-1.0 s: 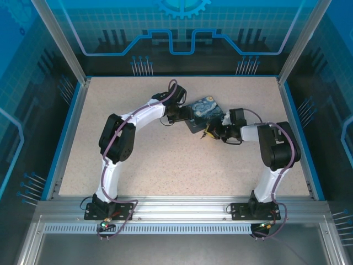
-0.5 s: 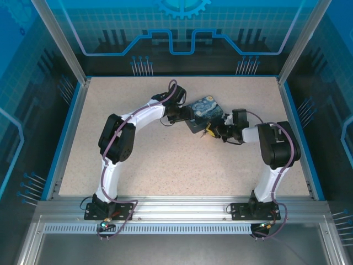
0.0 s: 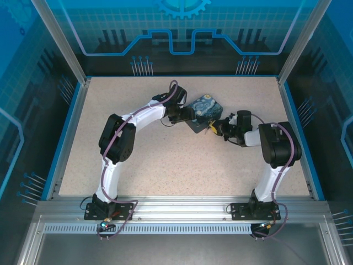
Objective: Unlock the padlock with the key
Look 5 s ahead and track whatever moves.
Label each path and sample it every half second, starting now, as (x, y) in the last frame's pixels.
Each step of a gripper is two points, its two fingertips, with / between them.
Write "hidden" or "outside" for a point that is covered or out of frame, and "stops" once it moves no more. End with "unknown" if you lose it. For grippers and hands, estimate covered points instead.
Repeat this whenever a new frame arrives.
Starry Night tin box: (203, 113) (206, 112) (208, 111) (210, 111) (211, 114) (212, 117) stops
small blue padlock: (210, 124) (214, 122) (217, 120) (220, 120) (217, 128) (217, 131) (218, 132) (219, 132) (219, 131) (222, 130) (229, 135)
small keys on a ring: (207, 129) (211, 127) (215, 124) (217, 125) (215, 134) (214, 138) (214, 138) (216, 140) (217, 138) (219, 134) (223, 139)
robot's left gripper: (181, 121)/(192, 120) (184, 122)/(194, 120) (185, 122)/(195, 120) (179, 130)/(189, 128) (175, 129)/(187, 127) (181, 122)/(193, 120) (186, 120)/(199, 119) stops
robot's right gripper: (211, 125)/(211, 126) (217, 125)/(217, 126) (217, 126)/(218, 127) (221, 119)/(221, 119) (216, 131)/(216, 131) (216, 134)/(216, 135) (217, 135)/(217, 136) (219, 135)/(219, 135) (219, 133)/(220, 133) (221, 129)/(221, 130) (226, 131)/(226, 131)

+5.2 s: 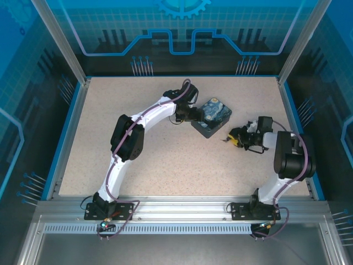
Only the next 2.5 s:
robot's left gripper: (186, 121)/(200, 121) (176, 110)/(194, 109) (133, 110)/(153, 109) (109, 128)/(128, 126) (110, 125)/(129, 123) (112, 125)/(130, 123)
robot's right gripper: (228, 135)/(230, 138) (236, 122)/(245, 136) (247, 109)/(263, 119) (244, 122)/(263, 125) (230, 128)/(249, 127) (230, 124)/(248, 123)

